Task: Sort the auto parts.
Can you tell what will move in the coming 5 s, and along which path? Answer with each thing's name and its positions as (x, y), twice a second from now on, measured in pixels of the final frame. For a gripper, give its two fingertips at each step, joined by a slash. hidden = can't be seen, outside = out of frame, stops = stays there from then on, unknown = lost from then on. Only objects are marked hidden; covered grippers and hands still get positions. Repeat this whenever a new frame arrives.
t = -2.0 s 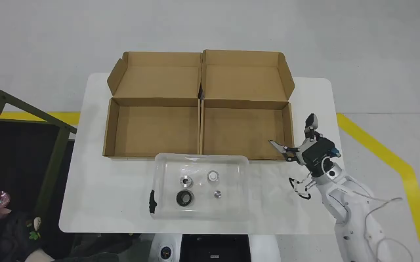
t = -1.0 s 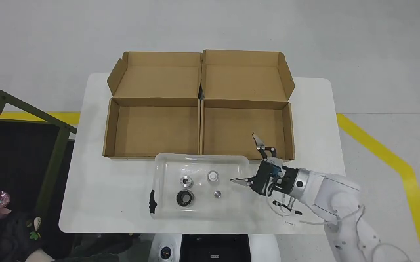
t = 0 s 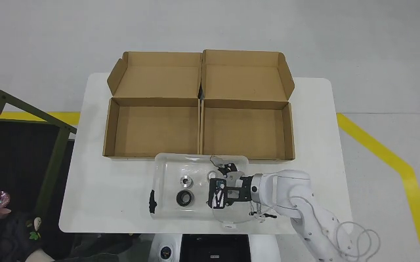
white plastic dropper bottle: (213, 177) (213, 177) (210, 178) (206, 179) (221, 157) (222, 130) (220, 121) (221, 119) hidden hidden hidden
robot's right gripper: (208, 204)/(212, 159) (207, 190)/(210, 163) (204, 186)/(204, 172) (198, 186)/(198, 170) (216, 166)/(218, 149) (216, 136)/(221, 121) (213, 123)/(219, 111) (214, 119)/(219, 109) (215, 118)/(220, 108) (208, 128)/(225, 94) (205, 154)/(220, 106)

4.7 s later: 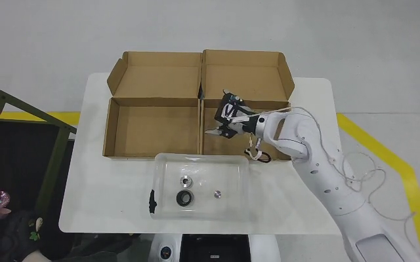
small silver-capped vial: (217, 195) hidden hidden hidden hidden hidden hidden hidden hidden hidden (218, 153)
robot's right gripper: (206, 134)/(223, 94) (204, 171)/(218, 120) (209, 198)/(218, 147) (211, 209)/(215, 162) (213, 211)/(216, 166) (215, 207)/(217, 175) (213, 195)/(213, 191) (204, 189)/(204, 185) (200, 178)/(200, 174) (209, 163)/(210, 158) (217, 157)/(218, 152)

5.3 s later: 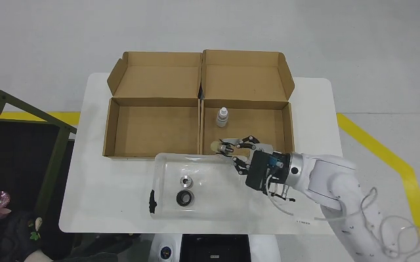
small silver-capped vial: (220, 147) (217, 135) hidden hidden hidden hidden hidden (224, 135) stops
robot's right gripper: (218, 149)/(219, 144) (214, 135)/(215, 131) (215, 132)/(216, 129) (218, 134)/(219, 131) (220, 135)/(221, 132) (216, 141)/(221, 127) (208, 147)/(214, 126) (194, 162)/(198, 138) (184, 182)/(186, 157) (186, 187)/(187, 163) (190, 185)/(190, 162)

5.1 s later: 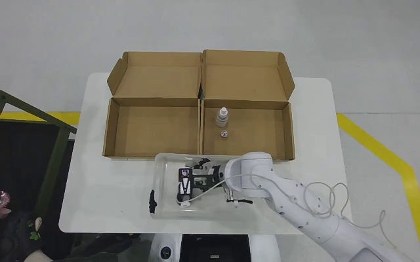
silver metal bushing: hidden hidden hidden hidden hidden (171, 172) (166, 159) (166, 142) (169, 130) hidden hidden
robot's right gripper: (190, 185)/(190, 163) (187, 189)/(186, 167) (185, 189)/(184, 169) (182, 186)/(182, 174) (178, 186)/(177, 174) (171, 182)/(169, 169) (162, 169)/(161, 153) (162, 151)/(164, 135) (165, 135)/(167, 120) (168, 124)/(172, 112) (173, 124)/(177, 113)

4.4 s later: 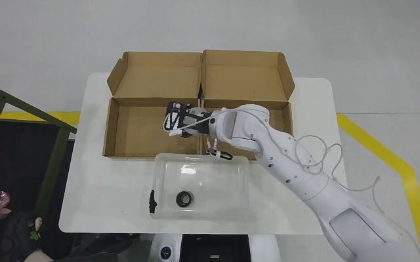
robot's right gripper: (167, 124)/(170, 112) (173, 124)/(176, 113) (176, 123)/(179, 113) (176, 125)/(180, 113) (169, 125)/(174, 109) (156, 141)/(158, 122) (159, 172)/(159, 149) (170, 193)/(169, 169) (180, 206)/(178, 183) (184, 210)/(182, 186) (184, 208)/(182, 184)

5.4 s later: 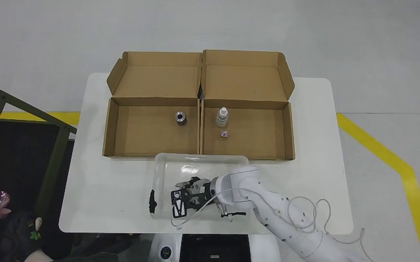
black ring bearing: hidden (180, 195) (177, 189) (175, 179) (174, 167) (173, 145) (173, 131) (177, 132) hidden hidden hidden
robot's right gripper: (183, 207)/(180, 182) (179, 203)/(177, 185) (176, 198)/(174, 179) (176, 188)/(174, 169) (173, 177)/(172, 157) (172, 157)/(172, 136) (171, 142)/(173, 123) (172, 142)/(173, 125) (176, 141)/(178, 125) (178, 144)/(181, 121) (168, 144)/(170, 118)

